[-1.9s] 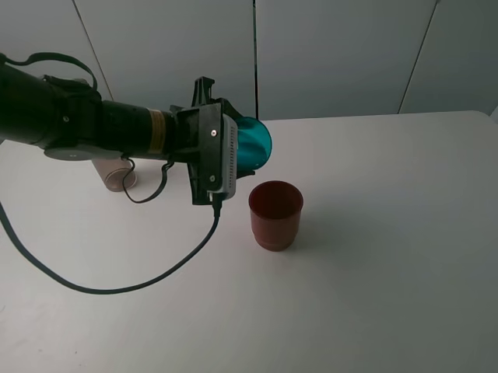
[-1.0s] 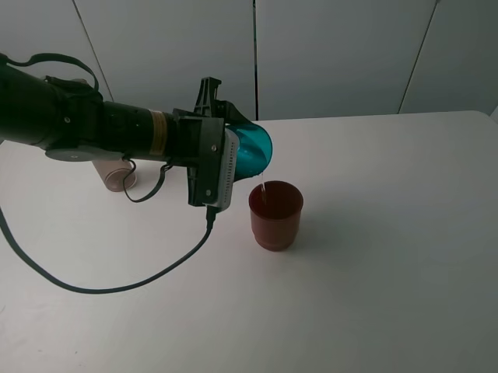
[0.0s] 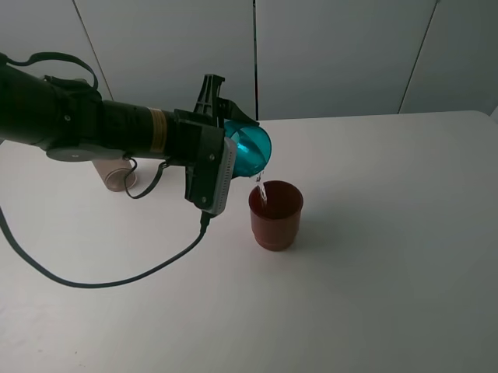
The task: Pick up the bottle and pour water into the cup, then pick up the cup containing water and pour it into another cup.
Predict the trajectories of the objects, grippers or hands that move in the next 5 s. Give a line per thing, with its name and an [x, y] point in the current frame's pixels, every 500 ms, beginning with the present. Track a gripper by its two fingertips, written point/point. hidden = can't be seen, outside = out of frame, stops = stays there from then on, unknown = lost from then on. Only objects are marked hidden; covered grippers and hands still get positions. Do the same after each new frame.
teal translucent cup: [245, 147] [246, 148] [251, 145] [254, 142] [256, 140] [257, 141] [259, 142] [264, 147] [262, 145] [263, 144] [229, 139]
black robot gripper: [258, 124]/[248, 169] [259, 125]/[248, 169] [264, 121]/[251, 164] [268, 115]/[254, 158] [271, 112]/[257, 155] [273, 112]/[260, 154] [276, 112]/[264, 153] [282, 117]/[270, 155] [282, 116]/[264, 154] [284, 114]/[264, 152] [241, 119]/[240, 148]

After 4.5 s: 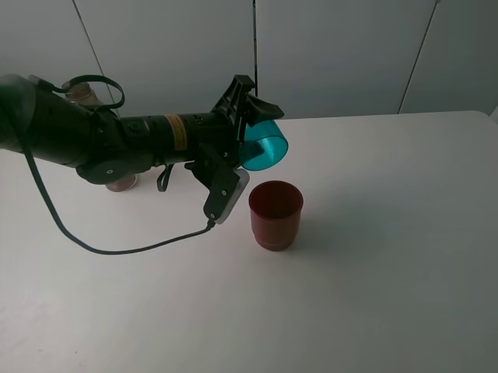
teal translucent cup: [263, 144] [228, 138] [192, 133] [174, 140] [179, 168] [181, 186] stops
black robot gripper: [284, 113]/[264, 152] [240, 119]/[239, 148] [195, 124]/[214, 145] [174, 134]/[203, 150] [179, 154]/[208, 172] [181, 171]/[209, 188] [179, 163]/[209, 181] [157, 117]/[195, 133] [129, 67]/[175, 78] outside outside

